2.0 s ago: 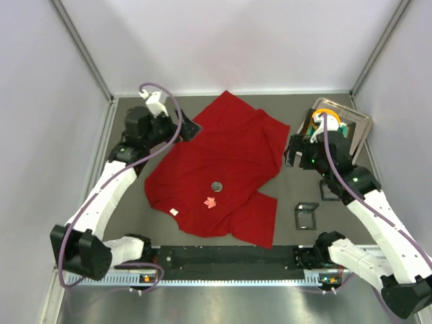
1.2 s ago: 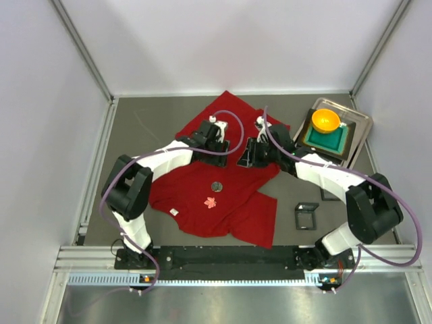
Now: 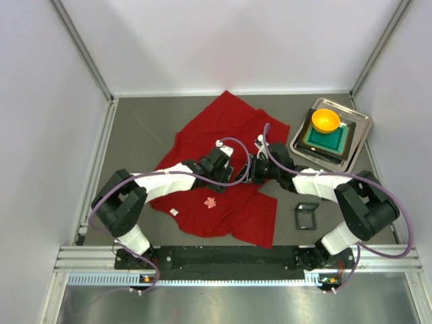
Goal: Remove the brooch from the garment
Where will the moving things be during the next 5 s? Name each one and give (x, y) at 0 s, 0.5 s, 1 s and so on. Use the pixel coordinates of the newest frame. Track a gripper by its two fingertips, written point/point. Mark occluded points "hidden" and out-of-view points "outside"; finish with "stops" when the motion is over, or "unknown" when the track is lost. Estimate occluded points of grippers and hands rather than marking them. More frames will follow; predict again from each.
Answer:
left gripper: (225, 190)/(215, 190) (225, 191)/(215, 191) (223, 192)/(215, 191) (221, 193)/(213, 191) (220, 192)/(213, 191) (219, 192)/(212, 192) (219, 192)/(212, 192) (218, 192)/(210, 192) (218, 192)/(209, 191) (214, 184)/(205, 190) (207, 189)/(200, 201)
right gripper: (234, 180)/(244, 182) (234, 180)/(244, 182) (231, 182)/(240, 184) (227, 183)/(236, 186) (225, 183)/(231, 186) (222, 184)/(226, 187) (221, 183)/(224, 187) (219, 184)/(222, 187) (216, 185)/(219, 188) (210, 188)/(215, 191) (213, 195)/(217, 198)

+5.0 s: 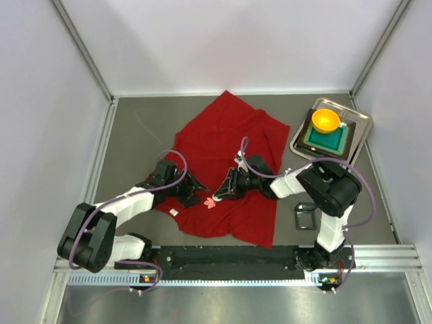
left gripper: (207, 189)/(200, 201) (215, 191)/(207, 200) (215, 191)/(210, 196) (214, 193)/(211, 196) (213, 195)/(212, 197) (213, 196)/(212, 197) (213, 196)/(212, 197) (214, 195)/(213, 197) (218, 192)/(214, 196) stops
right gripper: (213, 195)/(217, 198) (217, 188)/(221, 190) (218, 189)/(221, 192) (219, 192)/(222, 195) (219, 194)/(222, 198) (217, 196)/(221, 199) (216, 195)/(221, 198) (218, 196)/(221, 198) stops

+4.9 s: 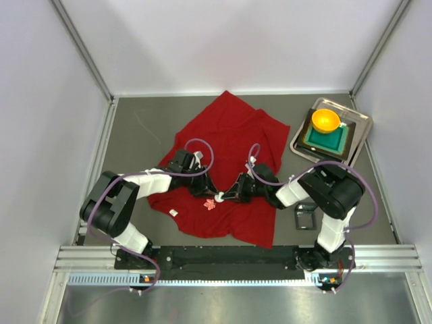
round brooch: (219, 197) (219, 197) (219, 196) (216, 194) (215, 192) stops
left gripper: (218, 192)/(215, 196) (218, 193)/(215, 196) (218, 193)/(215, 196) (215, 191)/(211, 196) (213, 190)/(211, 195) (212, 189)/(210, 195) stops
right gripper: (221, 196)/(223, 198) (221, 196)/(223, 198) (220, 195)/(222, 197) (218, 193)/(220, 196) (217, 191)/(219, 194) (217, 191)/(219, 194) (217, 190)/(219, 194) (216, 190)/(218, 194) (215, 190)/(217, 194) (213, 189)/(217, 193) (211, 189)/(217, 193)

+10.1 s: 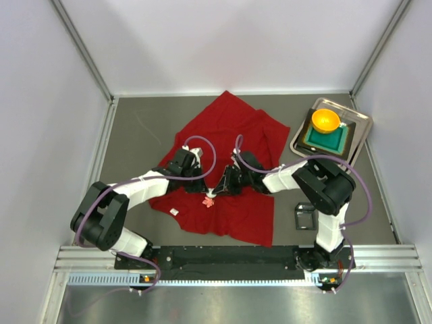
round brooch: (211, 193) (210, 192) (209, 189) (212, 192) (212, 194) hidden hidden hidden hidden hidden (213, 184)
left gripper: (209, 190)/(207, 192) (202, 182)/(200, 184) (199, 186)/(198, 188) (200, 191)/(199, 193) (201, 194)/(200, 196) (199, 195)/(198, 197) stops
right gripper: (212, 192)/(216, 194) (211, 191)/(214, 193) (204, 184)/(206, 190) (203, 177)/(205, 180) (206, 179)/(218, 192) (206, 197)/(223, 208) (209, 185)/(219, 192) (209, 188)/(217, 193) (208, 190)/(215, 194) (207, 191)/(212, 193) (212, 184)/(216, 186)

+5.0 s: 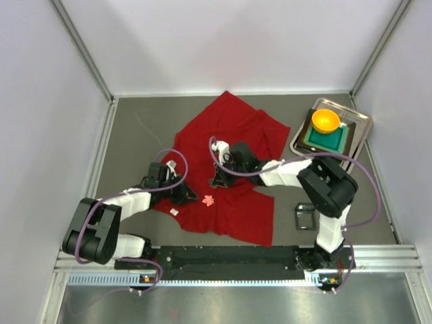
round brooch: (213, 183) (211, 194) (220, 192) (237, 185) (233, 180) stops
left gripper: (198, 197)/(197, 199) (198, 198)/(197, 200) (201, 194)/(199, 197) (212, 176)/(209, 184) (219, 176)/(217, 185) (229, 176)/(226, 184) (229, 177)/(226, 182) (230, 177)/(227, 180) stops
right gripper: (213, 184)/(216, 186) (211, 192)/(214, 194) (220, 191)/(223, 192) (237, 184)/(239, 187) (235, 180)/(235, 183) (232, 180)/(231, 183) (233, 180)/(231, 185) (235, 180)/(233, 186) (236, 182)/(234, 185) (233, 177)/(233, 180) (231, 174)/(231, 177)

